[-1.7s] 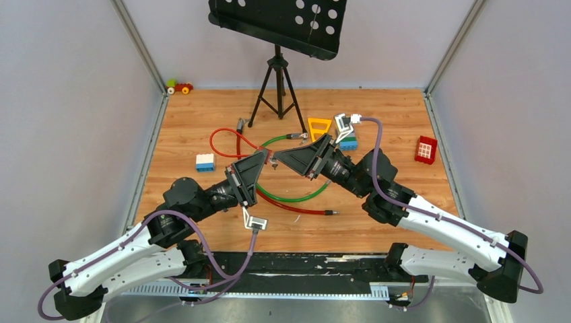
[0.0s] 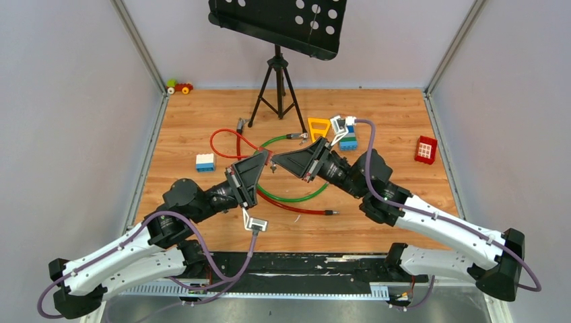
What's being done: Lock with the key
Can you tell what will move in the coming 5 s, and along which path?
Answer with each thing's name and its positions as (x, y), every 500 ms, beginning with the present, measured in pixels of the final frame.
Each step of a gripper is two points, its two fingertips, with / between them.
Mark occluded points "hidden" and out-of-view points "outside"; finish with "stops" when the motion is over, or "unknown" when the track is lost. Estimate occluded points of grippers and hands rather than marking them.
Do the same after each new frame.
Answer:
red padlock with thin cable loop: (244, 146) (247, 147) (249, 147) (249, 148) (246, 146) (238, 142) (232, 138) (240, 147) (243, 151) stops
small silver keys: (273, 165) (277, 165) (281, 166) (281, 166) (277, 163) (266, 150) (257, 140) (266, 151) (269, 157) stops
robot's left gripper: (267, 152)/(267, 152) (270, 156)/(270, 156) (272, 153)/(272, 154) (275, 156)/(275, 157) (265, 147)/(265, 148) (263, 146)/(264, 147) (248, 130)/(251, 132) (263, 141)/(264, 144) (270, 156)/(270, 159) stops
robot's right gripper: (273, 157)/(273, 157) (278, 161)/(278, 161) (280, 158)/(280, 157) (284, 162)/(284, 162) (297, 167)/(297, 168) (302, 145)/(307, 144) (300, 154)/(309, 130) (300, 163)/(302, 144) (272, 175)/(269, 164) (271, 172)/(268, 164) (272, 167)/(269, 159)

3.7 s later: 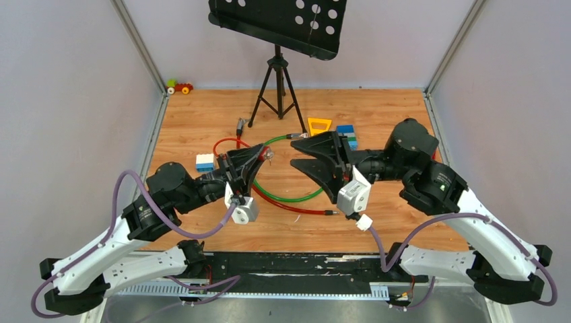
red padlock with thin cable loop: (244, 151) (243, 152) (243, 152) (243, 153) (243, 154) (242, 154) (242, 155) (242, 156) (243, 157) (246, 160) (246, 166)
small silver keys: (269, 156) (269, 158) (269, 159) (269, 161) (269, 162) (268, 164) (268, 165) (268, 167) (270, 169) (273, 173) (272, 179)
robot's left gripper: (266, 150)/(267, 153) (271, 159)/(271, 161) (270, 159)/(270, 162) (268, 160)/(269, 162) (267, 160)/(268, 162) (267, 161)/(267, 163) (267, 161)/(267, 163) (266, 162)/(267, 164) (264, 159)/(265, 161) (270, 166)/(270, 168) (274, 175)/(273, 178)
robot's right gripper: (290, 162)/(290, 147) (270, 174)/(267, 164) (272, 171)/(269, 164) (274, 164)/(271, 156) (275, 162)/(272, 154) (271, 165)/(270, 164) (269, 167)/(268, 165) (269, 167)/(268, 167) (267, 166)/(267, 165) (276, 173)/(276, 172) (280, 182)/(280, 181)

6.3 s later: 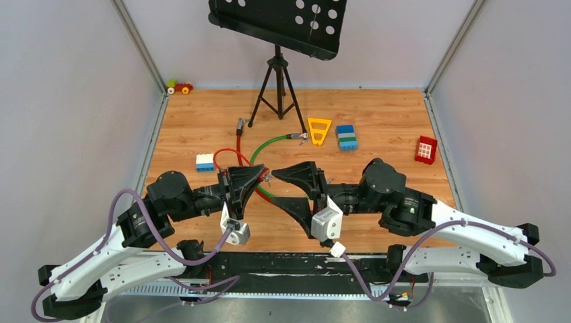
robot's right gripper: (271, 200)/(271, 176) (261, 190)/(262, 171) (262, 184)/(262, 170) (265, 176)/(265, 170) (267, 174)/(267, 173) (268, 174)/(268, 173) (268, 170)/(268, 169) (279, 178)/(279, 178) (285, 180)/(285, 179) (301, 178)/(302, 172) (277, 185)/(278, 173)

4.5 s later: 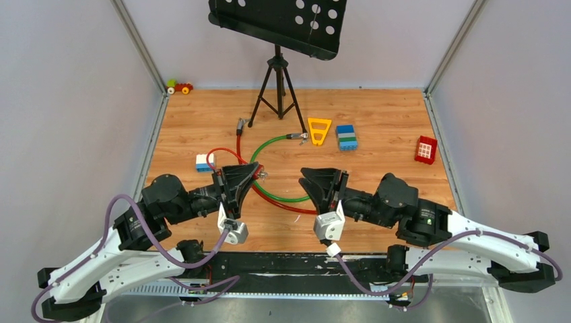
robot's right gripper: (299, 181)/(299, 173) (276, 185)/(276, 173) (266, 179)/(266, 172) (265, 176)/(265, 175) (263, 170)/(263, 169) (261, 168)/(262, 167) (265, 161)/(265, 160) (269, 160)/(270, 160) (285, 138)/(288, 137) (296, 133)/(301, 129) (283, 153)/(286, 146)

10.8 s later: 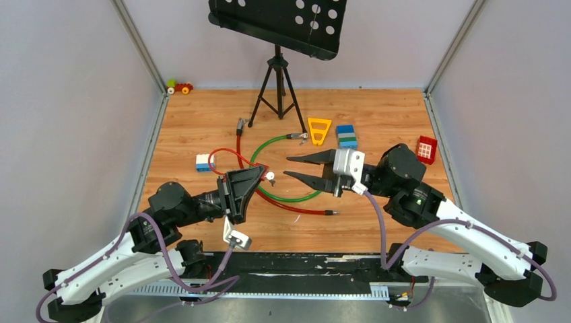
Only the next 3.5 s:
robot's right gripper: (283, 171)/(285, 160) (289, 194)/(287, 182) (275, 190)/(273, 183) (271, 189)/(269, 184) (269, 186)/(269, 186) (268, 183)/(268, 182) (275, 185)/(275, 184) (304, 173)/(304, 172)

